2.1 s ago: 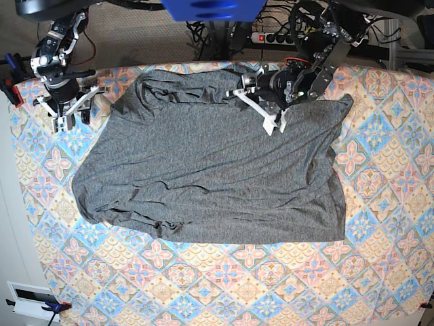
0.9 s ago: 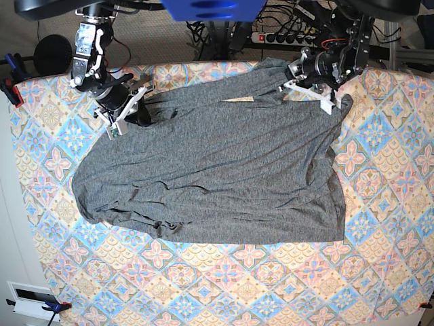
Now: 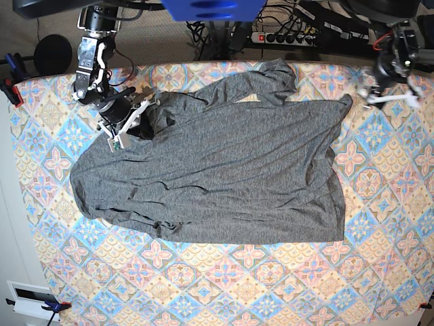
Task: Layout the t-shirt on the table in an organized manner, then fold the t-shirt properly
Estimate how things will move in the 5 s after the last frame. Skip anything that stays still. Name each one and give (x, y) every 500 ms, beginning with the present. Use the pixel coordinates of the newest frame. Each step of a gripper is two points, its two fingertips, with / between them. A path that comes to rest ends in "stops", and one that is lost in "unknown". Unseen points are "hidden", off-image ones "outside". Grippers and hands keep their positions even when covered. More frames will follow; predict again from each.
robot's left gripper: (379, 85)/(368, 103) (273, 97)/(258, 112) (273, 86)/(257, 100) (267, 36)/(246, 42) (282, 44)/(261, 46) (300, 61)/(279, 64) (294, 69)/(273, 73) (291, 79)/(274, 82) (288, 74)/(287, 74) (318, 86)/(317, 86) (339, 99)/(338, 99)

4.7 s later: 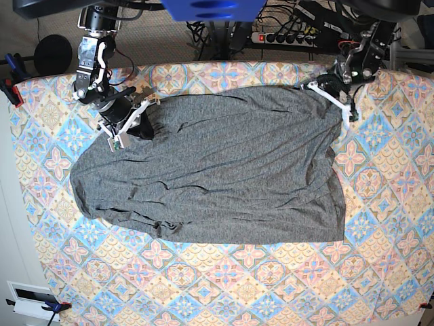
robot's left gripper: (330, 92)/(330, 92) (342, 99)/(341, 99) (327, 121)/(313, 128) (289, 87)/(281, 90) (312, 78)/(301, 81) (320, 81)/(305, 85) (320, 87)/(306, 92) (318, 90)/(316, 91) (348, 92)/(346, 92) (375, 118)/(373, 118) (374, 134)/(349, 134)

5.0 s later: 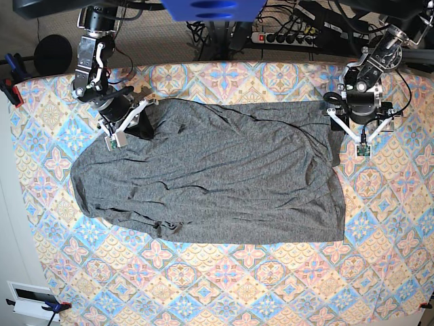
robot's left gripper: (374, 134)/(349, 134) (377, 121)/(358, 135) (369, 119)/(366, 142) (364, 125)/(356, 146) (367, 127)/(354, 144) (358, 130)/(344, 145) (340, 131)/(328, 148) (376, 157)/(381, 175) (350, 124)/(348, 141) (359, 121)/(354, 138) (349, 135)/(346, 151)

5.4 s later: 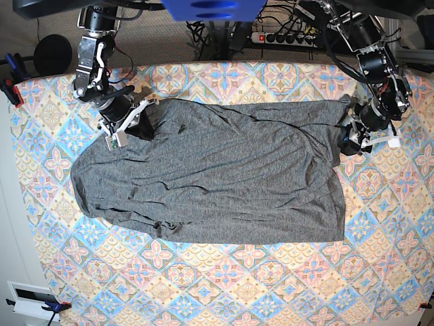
robot's left gripper: (346, 137)/(342, 152) (344, 136)/(342, 139) (345, 137)/(345, 138) (346, 138)/(346, 138) (347, 138)/(347, 138) (347, 138)/(347, 138) (348, 138)/(348, 138) (348, 138)/(348, 138) (350, 140)/(350, 140) (344, 186)/(344, 186) (332, 208)/(332, 208)
robot's right gripper: (149, 124)/(148, 124) (149, 124)/(148, 124) (132, 120)/(128, 122) (118, 119)/(105, 122) (99, 102)/(88, 100) (119, 99)/(108, 98) (137, 93)/(130, 90) (136, 98)/(136, 98) (130, 101)/(130, 101) (128, 115)/(127, 115) (124, 138)/(124, 138)

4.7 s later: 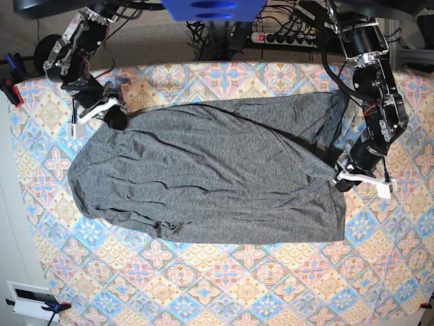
robot's left gripper: (339, 191)/(339, 191) (331, 211)/(331, 211) (326, 205)/(326, 205) (292, 157)/(292, 157) (325, 135)/(325, 135) (333, 128)/(324, 131) (336, 116)/(317, 123) (329, 108)/(310, 115) (324, 106)/(306, 114) stops
robot's right gripper: (126, 122)/(125, 122) (122, 152)/(122, 152) (110, 159)/(110, 159) (116, 152)/(116, 151) (115, 153)/(114, 153) (113, 153)/(113, 152) (96, 145)/(88, 138) (116, 133)/(110, 125) (120, 148)/(116, 137) (117, 150)/(114, 139) (103, 151)/(98, 139)

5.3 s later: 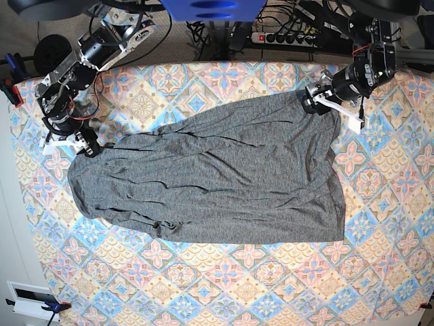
robot's left gripper: (325, 104)/(306, 111) (324, 99)/(305, 107) (324, 98)/(305, 105) (324, 98)/(306, 106) (321, 100)/(303, 107) (339, 90)/(326, 101) (351, 81)/(339, 88) (337, 81)/(326, 86) (351, 82)/(344, 94) (345, 88)/(340, 101) (319, 98)/(312, 111)
robot's right gripper: (98, 147)/(91, 135) (98, 147)/(91, 135) (98, 148)/(92, 136) (108, 155)/(101, 144) (104, 154)/(103, 153) stops

